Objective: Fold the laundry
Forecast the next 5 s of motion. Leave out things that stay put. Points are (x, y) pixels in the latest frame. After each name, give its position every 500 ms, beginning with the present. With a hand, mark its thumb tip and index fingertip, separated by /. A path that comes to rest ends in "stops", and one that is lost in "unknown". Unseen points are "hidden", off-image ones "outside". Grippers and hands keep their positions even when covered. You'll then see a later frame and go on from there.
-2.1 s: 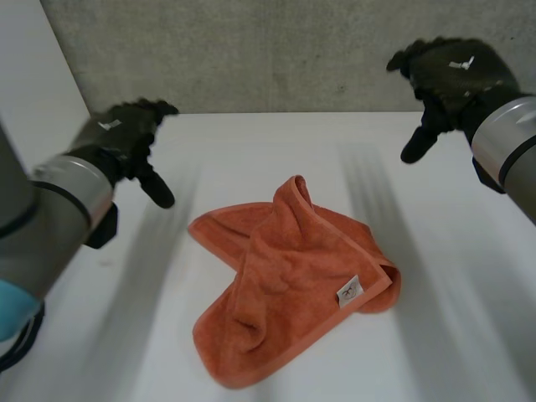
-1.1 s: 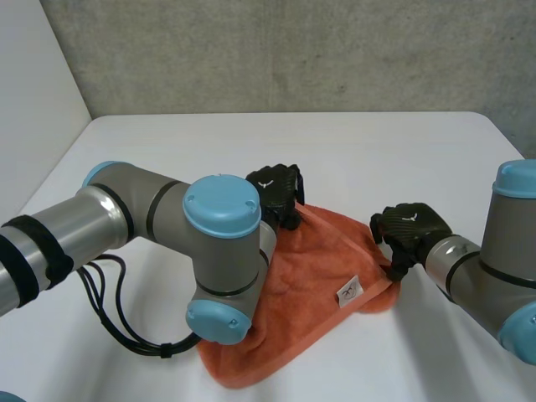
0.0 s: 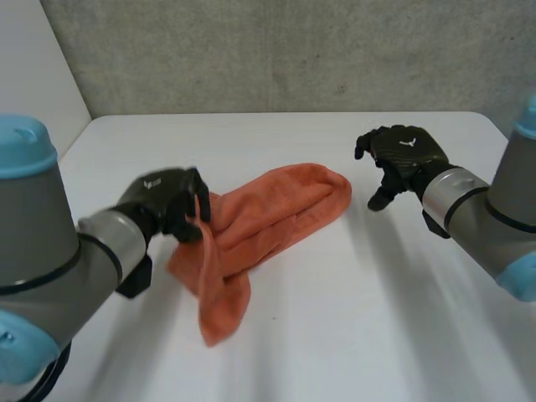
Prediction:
orange towel: (254, 237) (250, 240) (250, 240) (250, 240) (250, 240) (245, 246) (238, 242) (239, 238) (257, 244) (279, 251) (287, 181)
left robot hand: (195, 236)/(206, 218) (229, 296)/(250, 255) (202, 277)/(201, 206) (184, 265)/(178, 205) (172, 258)/(173, 235) (186, 268)/(196, 247) (178, 240)/(191, 218) (173, 220)/(186, 197) (177, 239)/(191, 217) (170, 251)/(183, 234) (166, 258)/(178, 244)
right robot hand: (374, 206)/(358, 156) (287, 221)/(248, 168) (279, 214)/(249, 165) (287, 206)/(261, 158) (304, 199)/(281, 149) (295, 209)/(264, 160) (327, 173)/(306, 144) (348, 162)/(331, 134) (366, 191)/(344, 154) (410, 196)/(390, 166) (437, 199)/(418, 173)

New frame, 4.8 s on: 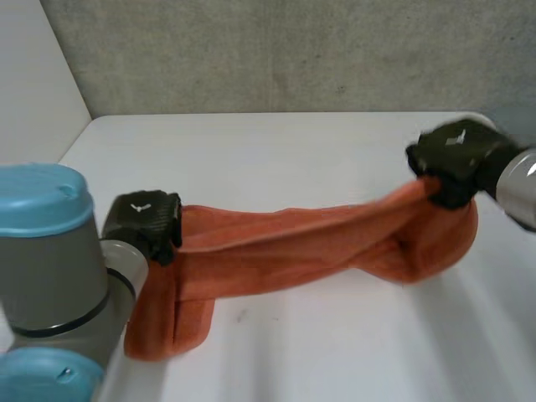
orange towel: (293, 255) (278, 71) (272, 145) (269, 205) (274, 213) (275, 214) (286, 205) (294, 199) (294, 198) (294, 197) (291, 191)
left robot hand: (166, 258)/(178, 244) outside outside (152, 229)/(161, 210) (154, 230)/(163, 211) (153, 230)/(163, 211) (164, 249)/(171, 197) (161, 258)/(169, 204) (156, 263)/(165, 229) (151, 257)/(159, 234) (100, 202)/(111, 181)
right robot hand: (437, 199)/(418, 173) outside outside (401, 266)/(382, 223) (410, 284)/(389, 242) (407, 279)/(396, 258) (437, 224)/(432, 209) (467, 202)/(465, 187) (467, 201)/(466, 187) (467, 200)/(466, 186) (504, 178)/(499, 165)

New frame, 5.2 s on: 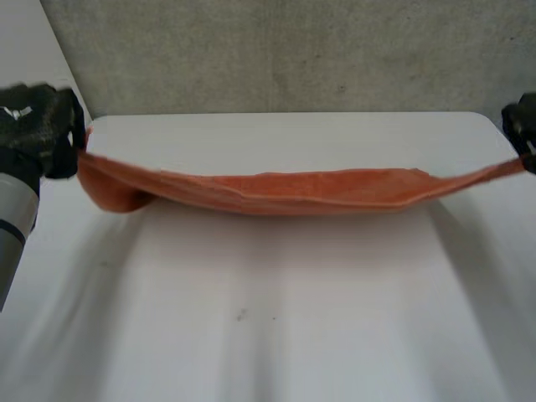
orange towel: (289, 188) (282, 157) (358, 148) (383, 147) (374, 169) (343, 190) (281, 242) (282, 243) (283, 244) (286, 241) (296, 229)
left robot hand: (67, 169)/(81, 148) (90, 115)/(97, 84) (90, 133)/(94, 74) (200, 182)/(212, 120) (250, 179)/(268, 128) (231, 195)/(245, 158) (214, 294)/(228, 254) (185, 297)/(194, 259) (155, 300)/(161, 264) (139, 275)/(147, 251) (103, 215)/(114, 198)
right robot hand: (528, 165)/(519, 152) (490, 82)/(482, 63) (483, 87)/(480, 64) (494, 1)/(486, 0) outside outside (433, 178)/(424, 158) (436, 184)/(427, 164) (439, 190)/(431, 169) (449, 183)/(441, 163) (496, 156)/(485, 137)

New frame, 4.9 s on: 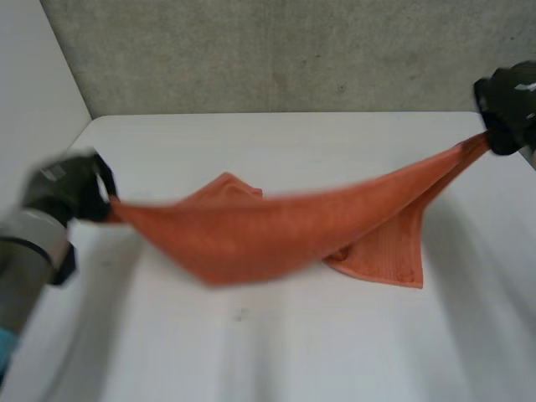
orange towel: (299, 225) (285, 244) (263, 119) (265, 142) (265, 207) (255, 210) (242, 193) (230, 184) (233, 194) (301, 241) (308, 234)
left robot hand: (102, 214)/(114, 198) (106, 215)/(116, 198) (73, 107)/(76, 82) (95, 170)/(99, 146) (107, 261)/(119, 241) (102, 224)/(116, 204) (98, 162)/(112, 141) (89, 142)/(103, 120) (86, 173)/(100, 153) (104, 253)/(121, 230) (146, 199)/(154, 179)
right robot hand: (496, 147)/(487, 126) (495, 195)/(481, 178) (472, 100)/(463, 76) (458, 158)/(442, 127) (484, 236)/(448, 195) (440, 247)/(413, 196) (376, 256)/(364, 201) (373, 243)/(367, 212) (430, 212)/(427, 196) (531, 234)/(513, 225) (476, 228)/(453, 202)

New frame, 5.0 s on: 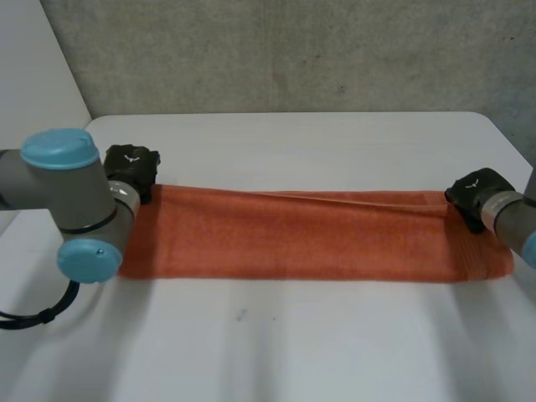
orange towel: (308, 234) (305, 229) (305, 229) (305, 229) (306, 229) (338, 232) (370, 238) (331, 237) (301, 237) (296, 237) (275, 236)
left robot hand: (146, 199)/(154, 179) (163, 193)/(175, 142) (142, 193)/(154, 117) (144, 222)/(146, 144) (147, 236)/(146, 157) (148, 238)/(148, 160) (157, 235)/(159, 155) (181, 225)/(186, 144) (206, 224)/(215, 143) (223, 252)/(236, 178) (200, 256)/(209, 176)
right robot hand: (476, 228)/(453, 202) (459, 213)/(439, 164) (480, 185)/(470, 113) (482, 242)/(470, 194) (484, 260)/(474, 231) (487, 249)/(479, 232) outside outside (345, 239)/(326, 179) (367, 261)/(358, 235) (283, 229)/(262, 190)

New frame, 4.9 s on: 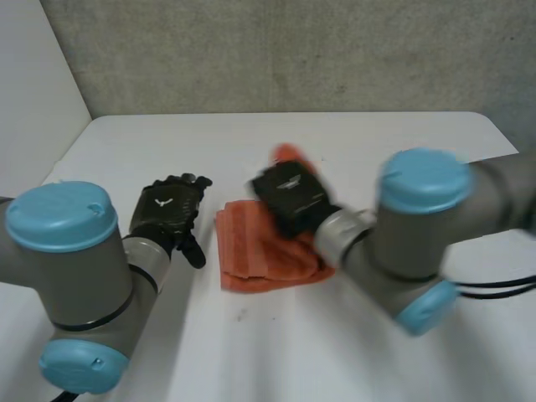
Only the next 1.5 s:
orange towel: (278, 234) (263, 243) stops
left robot hand: (199, 263)/(209, 182) (202, 229)/(205, 151) (226, 283)/(228, 214) (141, 153)/(133, 51)
right robot hand: (284, 231)/(264, 201) (278, 222)/(255, 147) (298, 262)/(286, 206) (415, 134)/(413, 46)

